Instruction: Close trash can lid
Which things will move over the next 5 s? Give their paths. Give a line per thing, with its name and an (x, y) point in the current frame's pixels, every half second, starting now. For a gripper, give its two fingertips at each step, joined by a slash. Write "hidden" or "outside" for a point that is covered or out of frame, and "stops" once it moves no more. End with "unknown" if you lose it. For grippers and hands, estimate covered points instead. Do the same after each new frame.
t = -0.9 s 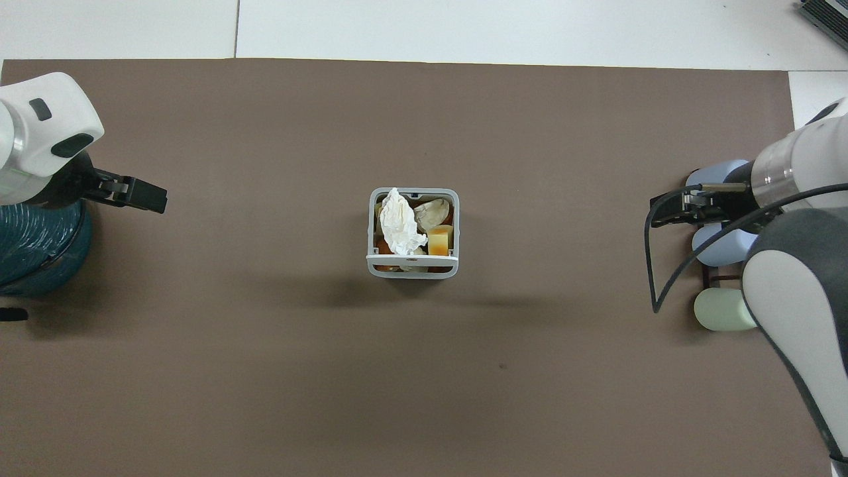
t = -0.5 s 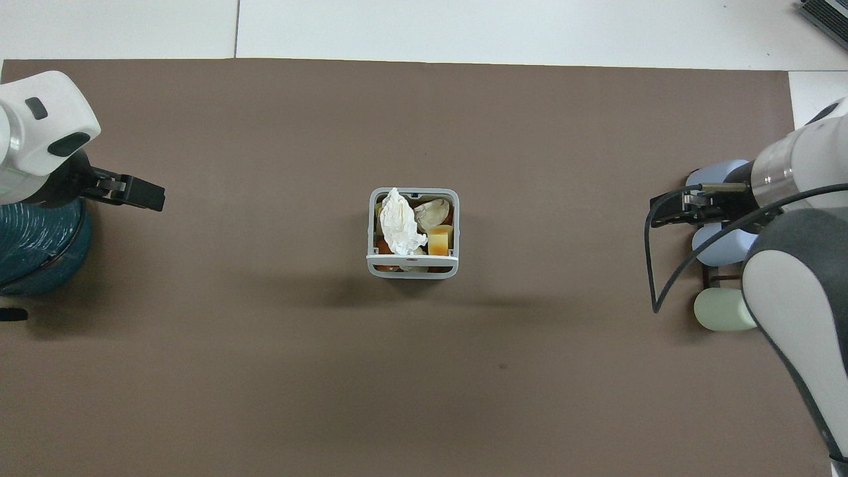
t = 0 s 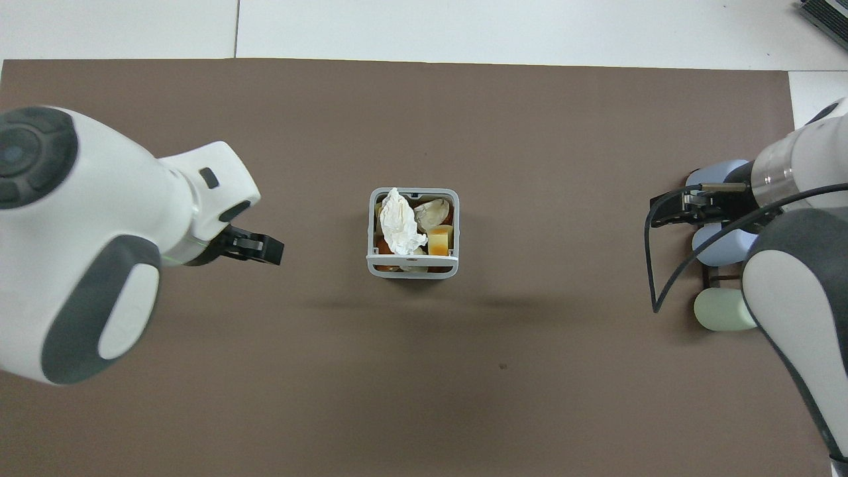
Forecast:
white trash can lid: (413, 264) (413, 264) (413, 250) (413, 235) stops
robot's left gripper: (261, 248)/(201, 236) (391, 295)/(356, 294) (402, 244)/(393, 244) (407, 210)/(399, 211) (413, 203)/(406, 204) (413, 203)/(406, 204) (415, 198)/(410, 198) (411, 204)/(406, 205) (385, 195)/(381, 196) (234, 165)/(225, 165) (151, 167)/(97, 170)

